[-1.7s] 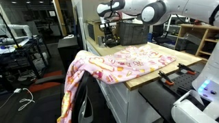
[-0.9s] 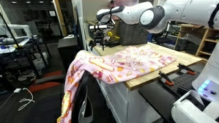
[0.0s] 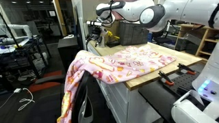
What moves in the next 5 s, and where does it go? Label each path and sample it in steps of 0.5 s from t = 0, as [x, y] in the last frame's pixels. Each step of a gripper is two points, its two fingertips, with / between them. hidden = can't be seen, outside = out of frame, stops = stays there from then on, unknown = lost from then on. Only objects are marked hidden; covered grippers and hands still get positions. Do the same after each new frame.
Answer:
pink patterned blanket: [112, 68] [112, 68] [112, 68] [110, 68] [109, 68] [108, 68] [103, 68] [97, 67] [94, 67] stops
gripper: [95, 47]/[87, 45] [97, 54]/[89, 52] [100, 59]/[92, 57] [100, 62]/[94, 62] [98, 59]/[96, 59] [95, 52]/[95, 52] [89, 46]/[88, 46] [83, 41]/[82, 40] [79, 39]/[78, 38] stops

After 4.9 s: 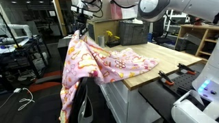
pink patterned blanket: [95, 66] [97, 68] [99, 71] [100, 71] [100, 71] [100, 71] [100, 71] [99, 72] [97, 73] [95, 74] [94, 74]
gripper: [78, 40]/[77, 39] [79, 39]/[78, 39] [86, 35]/[78, 34] [97, 38]/[89, 38] [108, 48]/[100, 48] [116, 55]/[110, 55] [117, 58]/[113, 59] [110, 63]/[108, 63] [105, 64]/[104, 64] [100, 60]/[99, 60] [96, 55]/[95, 55]

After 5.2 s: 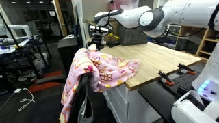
pink patterned blanket: [93, 74] [93, 74] [92, 76] [92, 77] [92, 78] [92, 78] [92, 78] [91, 79] [89, 81] [87, 83] [84, 85]
gripper: [95, 53]/[94, 53] [96, 52]/[94, 51] [101, 54]/[93, 54] [106, 53]/[97, 53] [114, 59]/[106, 59] [115, 59]/[109, 60] [118, 62]/[116, 63] [118, 64]/[118, 64] [112, 65]/[112, 65] [112, 61]/[110, 62] [114, 52]/[107, 55]

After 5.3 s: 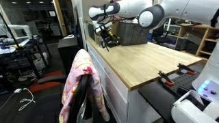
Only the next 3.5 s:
gripper: [118, 47]/[109, 51] [123, 41]/[115, 46] [123, 39]/[116, 45] [122, 40]/[115, 45] [124, 36]/[117, 40] [126, 32]/[119, 35] [129, 30]/[121, 33] [132, 30]/[124, 33]

